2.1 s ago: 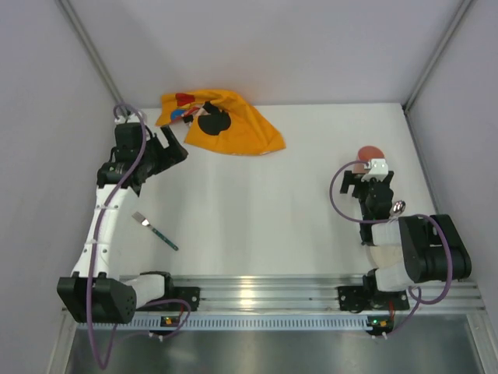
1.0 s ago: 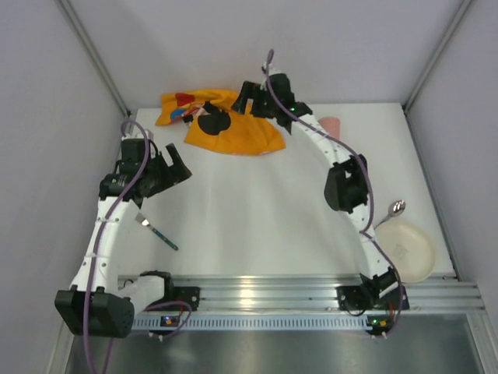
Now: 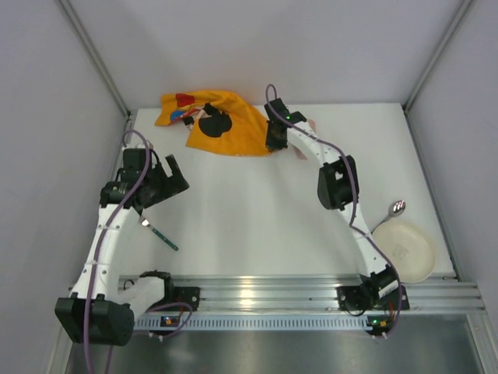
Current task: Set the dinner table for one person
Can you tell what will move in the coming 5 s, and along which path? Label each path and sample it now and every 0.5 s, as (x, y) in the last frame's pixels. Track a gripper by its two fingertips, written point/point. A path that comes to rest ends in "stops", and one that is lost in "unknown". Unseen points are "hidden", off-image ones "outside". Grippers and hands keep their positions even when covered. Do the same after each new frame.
orange Mickey Mouse placemat: (226, 124) (234, 138) (261, 165) (260, 165) (259, 168) (267, 185) (279, 210) (279, 210) (273, 204) (258, 189) (253, 189)
pink cup: (305, 139) (318, 134) (335, 129) (339, 119) (341, 114) (342, 111) (342, 109) (342, 110) (341, 113) (340, 116) (338, 121)
robot's left gripper: (162, 197)/(187, 185) (168, 189)/(192, 178) (184, 180)/(209, 171) (183, 186)/(208, 177) (177, 186)/(203, 178) (179, 187)/(205, 179) (186, 180)/(211, 173) (202, 171)/(221, 167) (218, 169)/(218, 169) (198, 108)/(200, 107) (174, 150)/(197, 141)
robot's right gripper: (269, 150)/(270, 150) (290, 165)/(291, 165) (299, 158)/(325, 158) (245, 212)/(269, 208) (250, 216)/(258, 213) (290, 232)/(291, 232) (304, 224)/(332, 218) (297, 231)/(324, 224) (300, 229)/(327, 223) (298, 229)/(325, 222) (295, 231)/(321, 224)

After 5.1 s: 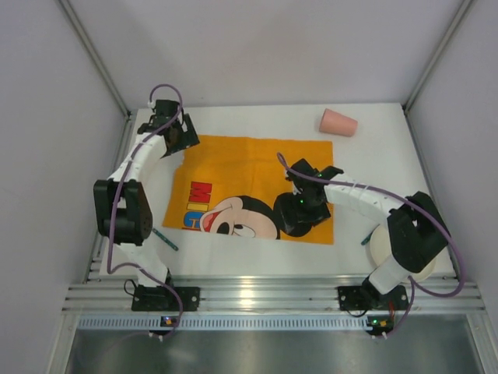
orange Mickey Mouse placemat: (251, 189) (251, 190) (263, 202) (268, 207) stops
pink cup: (338, 122) (337, 130) (337, 126) (337, 125) (337, 133) (337, 136) (337, 132) (337, 127) (337, 131) (337, 133) (341, 137)
fork with green handle: (156, 231) (156, 231) (155, 233) (154, 234) (154, 234) (153, 229) (157, 219) (197, 197) (204, 215) (208, 222) (209, 222)
robot's left gripper: (170, 153)/(193, 144) (166, 172)/(191, 161) (165, 172)/(190, 161) (149, 190)/(173, 176) (130, 235)/(149, 215) (138, 238)/(152, 220) (138, 213)/(142, 210) (195, 171)/(201, 170) (203, 194)/(209, 193) (195, 204)/(219, 198) (192, 203)/(216, 198)
robot's right gripper: (287, 230)/(313, 224) (254, 216)/(259, 215) (280, 241)/(280, 241) (268, 223)/(291, 216) (274, 229)/(296, 220) (275, 228)/(297, 219) (278, 224)/(301, 214) (314, 170)/(341, 169) (320, 152)/(348, 153) (315, 127)/(341, 127) (321, 133)/(345, 129)

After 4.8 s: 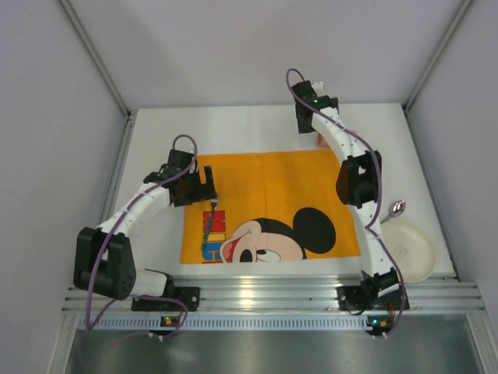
pink cup: (336, 137) (350, 136) (332, 130) (317, 161) (311, 164) stops
spoon with green handle: (384, 222) (384, 222) (384, 222) (384, 222) (384, 222) (384, 222) (384, 222) (384, 221) (381, 210) (355, 161) (336, 180)
robot's right gripper: (313, 131)/(337, 127) (349, 131)/(350, 130) (347, 130)/(347, 130) (328, 169)/(329, 169) (313, 154)/(338, 162) (388, 170)/(412, 188) (395, 199)/(417, 217) (395, 204)/(405, 213) (393, 195)/(401, 202) (363, 132)/(374, 136) (341, 154)/(352, 155)

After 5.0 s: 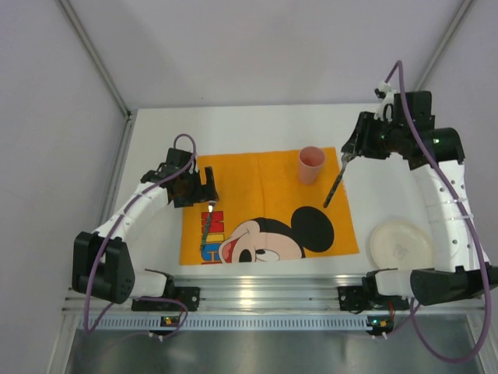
spoon with green handle: (338, 177) (313, 223) (303, 220) (299, 222) stops
cream plate: (402, 251) (402, 251) (402, 251) (402, 251) (402, 251) (402, 251) (394, 225) (362, 115) (250, 191) (266, 208) (263, 208)
robot's left gripper: (193, 204)/(218, 199) (191, 206)/(216, 201) (188, 207)/(214, 202) (188, 209)/(213, 203) (188, 210)/(213, 205) (187, 210)/(213, 205) (187, 210)/(212, 205) (185, 201)/(211, 196) (165, 200)/(193, 193) (158, 211)/(186, 201) (158, 207)/(186, 198)
robot's right gripper: (344, 150)/(355, 151) (308, 197)/(318, 196) (296, 190)/(305, 190) (287, 178)/(308, 178) (369, 205)/(395, 217) (366, 221)/(385, 230) (374, 228)/(374, 228) (339, 91)/(339, 91) (223, 197)/(224, 196) (242, 221)/(243, 221) (217, 217)/(238, 204)

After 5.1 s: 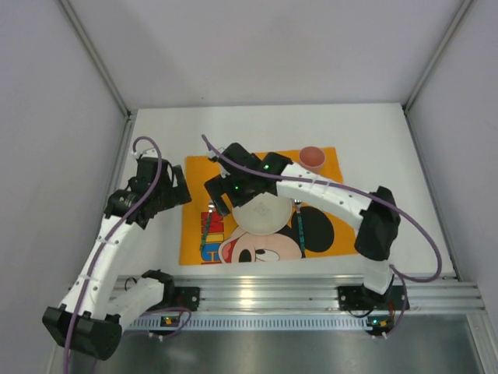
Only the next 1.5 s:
robot's left gripper: (156, 203)/(185, 194) (160, 202)/(187, 201) (165, 187)/(189, 185) (165, 185)/(189, 183)
robot's right gripper: (219, 213)/(240, 199) (262, 207)/(286, 189) (284, 209)/(310, 194) (274, 205)/(301, 191)

